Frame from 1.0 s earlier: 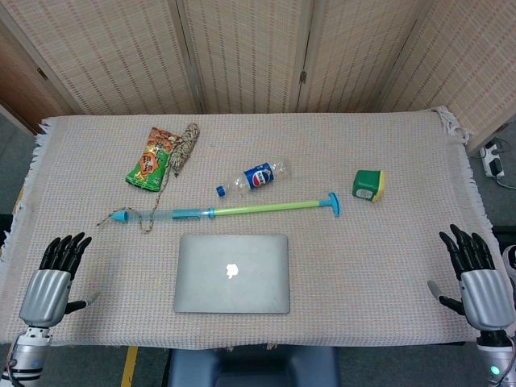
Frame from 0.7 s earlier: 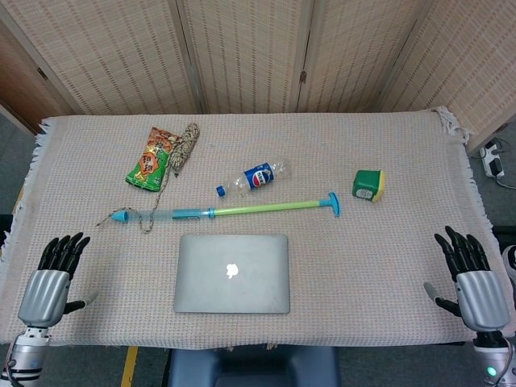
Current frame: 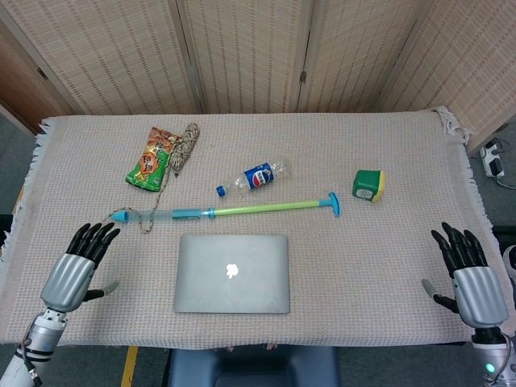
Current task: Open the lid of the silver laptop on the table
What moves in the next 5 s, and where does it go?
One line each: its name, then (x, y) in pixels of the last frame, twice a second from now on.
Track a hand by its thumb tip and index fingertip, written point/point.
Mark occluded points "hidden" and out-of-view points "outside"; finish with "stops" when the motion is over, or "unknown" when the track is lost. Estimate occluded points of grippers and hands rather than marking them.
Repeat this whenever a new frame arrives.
silver laptop: (232, 274) (232, 274) (232, 274) (232, 274) (232, 273) (232, 265) (230, 250) (228, 241) (227, 238) (228, 236) (227, 233)
blue and green water squirter: (227, 210) (227, 210) (227, 210) (227, 210) (227, 210) (227, 209) (227, 206) (229, 199) (229, 197) stops
left robot hand: (119, 281)/(120, 229) (185, 305)/(213, 262) (227, 318)/(262, 286) (234, 317)/(270, 286) (233, 314)/(268, 283) (231, 303)/(263, 274) (231, 282)/(254, 257) (226, 251)/(245, 223) (226, 244)/(244, 214) (228, 243)/(246, 214) (226, 239)/(244, 209)
right robot hand: (422, 280)/(431, 231) (416, 278)/(423, 228) (416, 278)/(422, 228) (418, 278)/(426, 228) (420, 278)/(428, 229) (415, 281)/(423, 232) (400, 293)/(402, 244) (365, 317)/(350, 270) (316, 310)/(292, 279) (280, 298)/(255, 272) (272, 296)/(248, 272)

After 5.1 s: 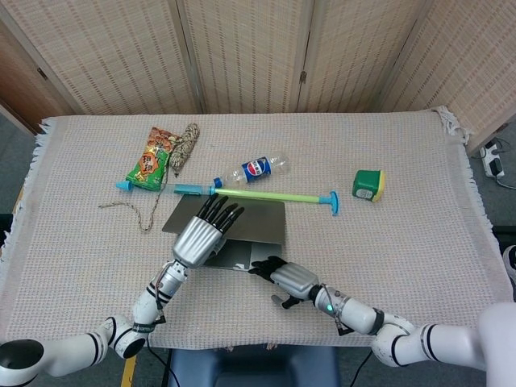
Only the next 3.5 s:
silver laptop: (227, 232) (226, 230) (227, 228) (227, 221) (227, 212) stops
left robot hand: (226, 239)/(244, 208) (223, 224)/(239, 192) (215, 201)/(228, 167) (202, 178)/(211, 143) (184, 163)/(187, 126) (169, 153)/(167, 117) (156, 157)/(151, 119) (129, 181)/(124, 141)
right robot hand: (272, 296)/(248, 272) (269, 295)/(245, 271) (267, 293)/(244, 268) (266, 292)/(244, 268) (265, 291)/(243, 266) (265, 289)/(243, 265) (269, 288)/(246, 263) (313, 269)/(292, 238)

